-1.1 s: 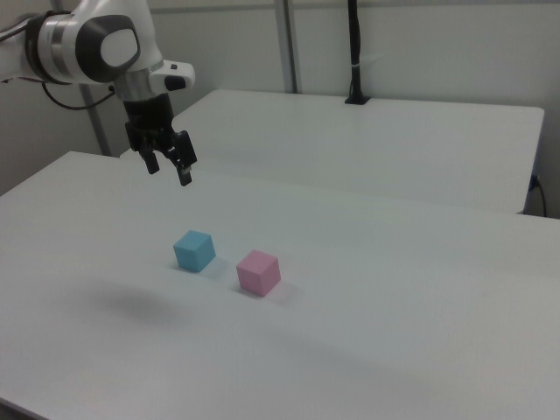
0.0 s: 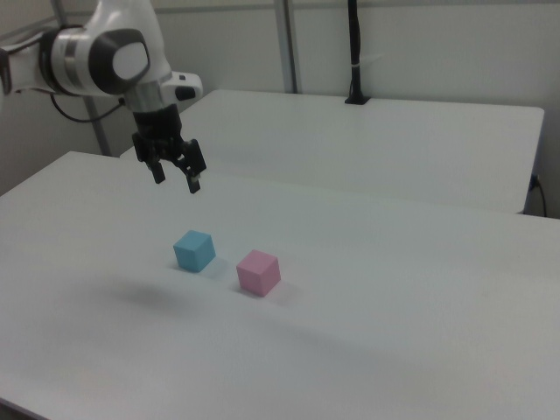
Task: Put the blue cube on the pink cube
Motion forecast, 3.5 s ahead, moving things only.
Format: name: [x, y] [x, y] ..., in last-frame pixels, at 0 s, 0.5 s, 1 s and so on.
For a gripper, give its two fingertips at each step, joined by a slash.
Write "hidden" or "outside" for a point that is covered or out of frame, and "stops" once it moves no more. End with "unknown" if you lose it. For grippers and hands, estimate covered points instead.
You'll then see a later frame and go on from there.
blue cube: [194, 251] [194, 251] [196, 248] [201, 242] [206, 235] [235, 235] [248, 241] [249, 250]
gripper: [194, 191]/[162, 183] [201, 233]/[171, 225] [208, 245]/[178, 240] [207, 254]/[184, 250] [215, 239]/[197, 235] [256, 236]/[236, 232] [264, 250]/[243, 245] [269, 245]/[236, 239]

